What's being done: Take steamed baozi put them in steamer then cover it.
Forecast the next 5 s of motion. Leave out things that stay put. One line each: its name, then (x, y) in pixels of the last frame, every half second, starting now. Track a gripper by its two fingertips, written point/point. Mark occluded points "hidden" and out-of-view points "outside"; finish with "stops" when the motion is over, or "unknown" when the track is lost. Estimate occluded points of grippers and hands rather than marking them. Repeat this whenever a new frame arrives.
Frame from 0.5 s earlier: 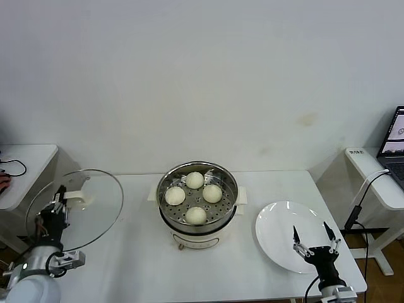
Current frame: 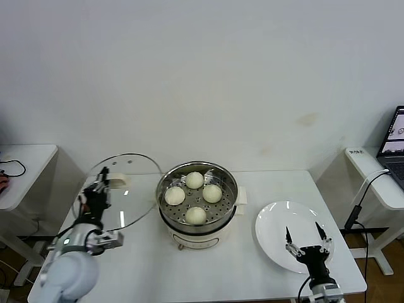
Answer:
glass lid with cream handle: (117, 192) (146, 191) (175, 191) (198, 191) stops
robot's left gripper: (104, 168)/(105, 169) (151, 164)/(152, 166) (185, 162)/(186, 164) (195, 166)/(195, 168) (193, 168)/(193, 170) (194, 168)/(195, 171) (192, 165)/(194, 178) (185, 172)/(193, 191) (127, 204)/(156, 217) (89, 237)/(122, 238) (75, 250)/(108, 248)
robot's right gripper: (316, 223)/(288, 227) (305, 224)/(279, 228) (301, 226)/(274, 231) (298, 227)/(273, 233) (297, 228)/(272, 234) (297, 228)/(271, 234) (296, 229)/(271, 235) (297, 231)/(272, 237) (297, 234)/(271, 242) (295, 243)/(270, 250) (291, 244)/(267, 252)

